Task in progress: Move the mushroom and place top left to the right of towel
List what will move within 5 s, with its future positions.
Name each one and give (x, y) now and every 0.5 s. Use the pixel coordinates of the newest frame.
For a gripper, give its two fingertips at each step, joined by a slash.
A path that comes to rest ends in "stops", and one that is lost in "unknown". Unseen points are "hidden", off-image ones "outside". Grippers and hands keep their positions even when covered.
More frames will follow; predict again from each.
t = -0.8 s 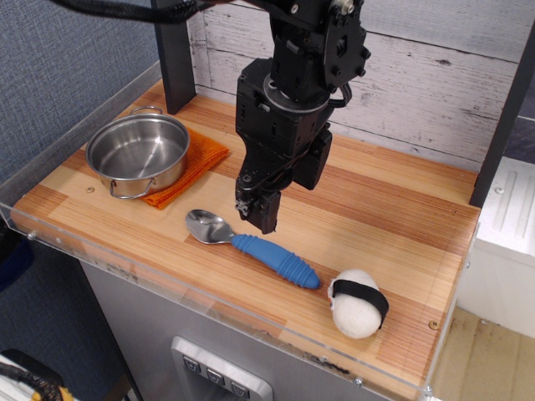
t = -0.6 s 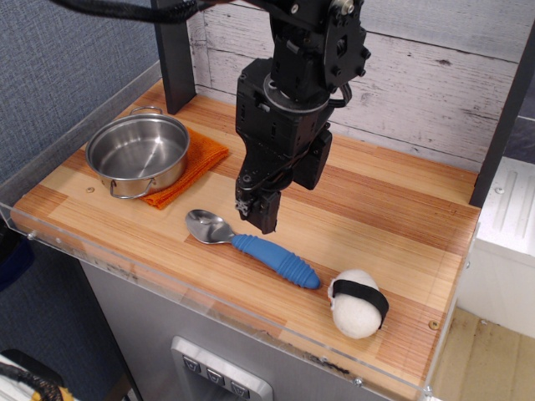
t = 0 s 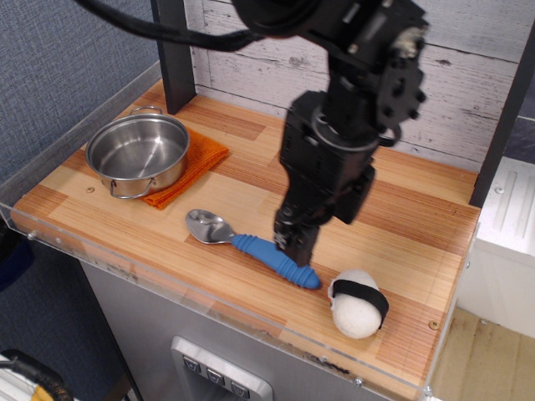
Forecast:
white plush toy with black band: (358, 303) (358, 303) (358, 303) (360, 305) (357, 277) (351, 242) (336, 193) (309, 157) (284, 140) (271, 146) (270, 148)
black robot gripper: (300, 261)/(346, 220) (322, 293)/(373, 251) (335, 326)/(388, 287) (349, 341)/(391, 310) (347, 311)/(385, 283) (342, 274)/(378, 246) (327, 222)/(361, 195) (301, 181)/(332, 157) (278, 161)/(305, 140) (267, 166)/(292, 146) (267, 173)/(293, 150)

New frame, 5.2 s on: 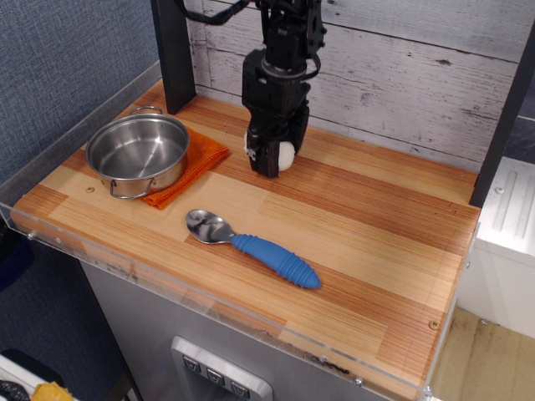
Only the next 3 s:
black robot gripper: (267, 175)/(293, 151) (266, 179)/(294, 151) (265, 175)/(294, 148) (262, 141)/(294, 108) (261, 98)/(298, 59) (248, 82)/(290, 42) (246, 79)/(288, 38)

